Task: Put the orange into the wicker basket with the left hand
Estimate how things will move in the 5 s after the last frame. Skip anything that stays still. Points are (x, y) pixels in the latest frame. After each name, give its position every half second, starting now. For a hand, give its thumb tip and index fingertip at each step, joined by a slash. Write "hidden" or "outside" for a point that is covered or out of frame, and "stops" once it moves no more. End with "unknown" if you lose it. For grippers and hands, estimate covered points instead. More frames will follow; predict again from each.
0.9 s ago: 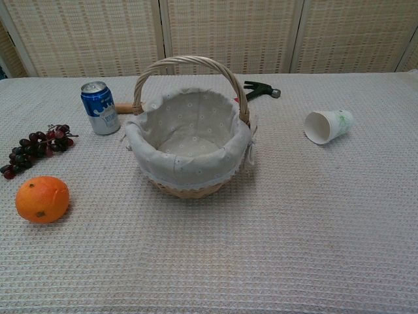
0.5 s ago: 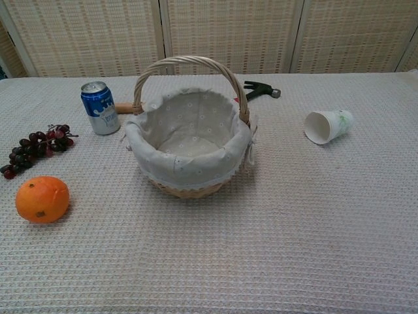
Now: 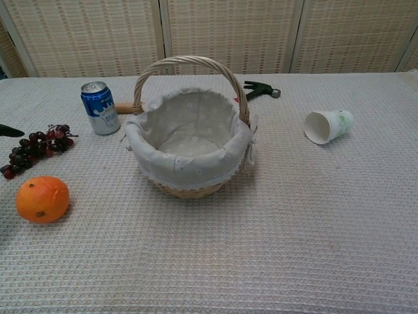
orange: (42, 200) (42, 200) (42, 200) (39, 195) (29, 136) (74, 104) (126, 106) (137, 95) (142, 91) (164, 99) (174, 117)
left robot hand: (0, 195)/(24, 134) (31, 211)/(70, 158) (41, 220)/(77, 169) (47, 215)/(73, 179) (41, 154)/(60, 124) (88, 124)/(105, 94) (141, 125)/(155, 97) (153, 114)/(165, 88) (158, 110)/(171, 84) (183, 118)/(193, 90) (187, 128)/(198, 88)

